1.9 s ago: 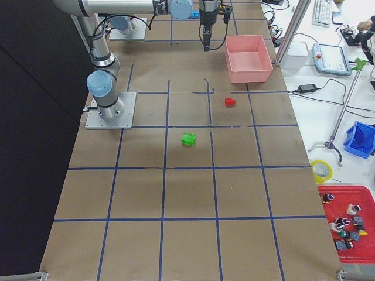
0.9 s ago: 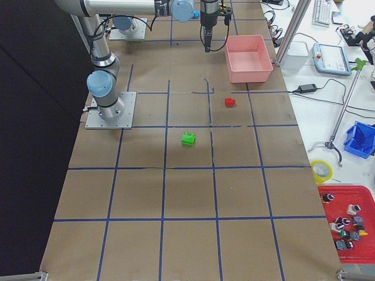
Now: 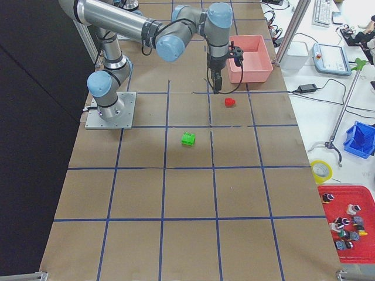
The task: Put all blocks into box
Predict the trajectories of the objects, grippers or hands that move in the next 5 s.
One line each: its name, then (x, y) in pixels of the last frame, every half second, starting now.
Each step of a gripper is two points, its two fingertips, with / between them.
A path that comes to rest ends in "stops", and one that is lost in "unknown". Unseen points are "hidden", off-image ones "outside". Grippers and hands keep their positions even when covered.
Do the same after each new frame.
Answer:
green block: (188, 139) (188, 139) (188, 139) (188, 139) (188, 139) (188, 139) (188, 140) (190, 140) (199, 131) (215, 105) (228, 78)
blue block: hidden hidden hidden (192, 14) (192, 14) (192, 14) (192, 14) (191, 15) (192, 11) (195, 3) hidden
robot's left gripper: outside outside outside/(196, 1) (195, 6)/(195, 12) (196, 12)/(196, 18) (196, 13)/(196, 19) (195, 14)/(195, 20) (194, 16)/(193, 20) (193, 14)/(193, 18) outside outside
robot's right gripper: (214, 79)/(216, 94) (213, 106)/(215, 121) (200, 117)/(200, 132) (196, 126)/(195, 141) (194, 130)/(193, 144) (191, 132)/(190, 145) (189, 133)/(187, 147) (189, 136)/(188, 145) (197, 131)/(196, 141) (217, 96)/(219, 106) (235, 56)/(238, 64)

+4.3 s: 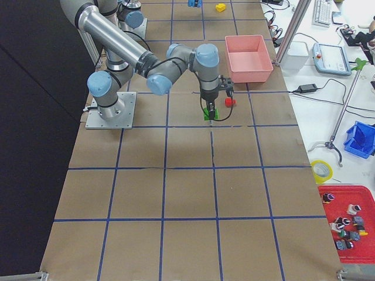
green block: (211, 114) (224, 87) (236, 60) (247, 42) (249, 55) (250, 66) stops
red block: (230, 102) (230, 102) (230, 102) (230, 102) (230, 102) (230, 102) (230, 102) (230, 102) (230, 102) (231, 102) (234, 93)
blue block: (195, 3) hidden hidden hidden hidden hidden hidden (239, 57) stops
robot's left gripper: (196, 4)/(196, 8) outside outside outside (241, 4)/(243, 8) (245, 24)/(247, 28) (244, 40)/(247, 45) (245, 35)/(249, 42) (244, 6)/(249, 12) outside outside
robot's right gripper: (210, 110)/(211, 120) (230, 69)/(233, 77) (242, 38)/(244, 46) (245, 33)/(248, 44) (247, 38)/(251, 51) (244, 63)/(249, 74) (238, 83)/(241, 94) (232, 91)/(234, 102) (225, 95)/(227, 106) (225, 98)/(226, 106) (227, 100)/(228, 104)

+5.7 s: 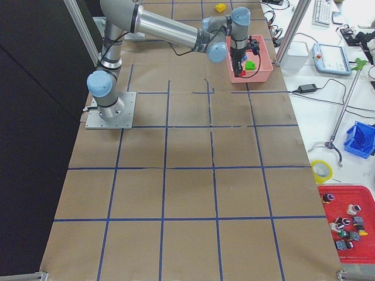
red block: (241, 73) (247, 67) (254, 61) (256, 58) stops
robot's left gripper: outside outside (220, 0)/(229, 3) (218, 6)/(227, 10) (217, 6)/(225, 10) (216, 7)/(224, 11) (216, 8)/(223, 11) (217, 7)/(223, 10) outside outside outside
robot's right gripper: (235, 73)/(236, 77) (241, 46)/(242, 50) (250, 35)/(252, 43) (243, 36)/(246, 49) (236, 42)/(239, 53) (211, 34)/(213, 46) (196, 40)/(198, 51) stops

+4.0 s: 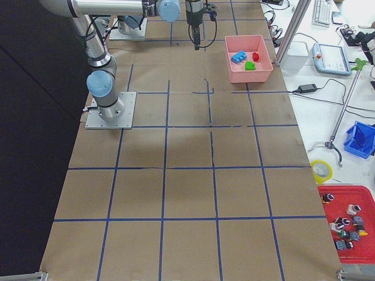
yellow block: hidden hidden hidden (242, 15) (243, 29) (243, 43) (244, 50) stops
robot's left gripper: outside outside outside (240, 18)/(242, 23) (243, 38)/(245, 44) (243, 34)/(247, 42) (238, 18)/(244, 26) outside/(229, 2) outside outside outside

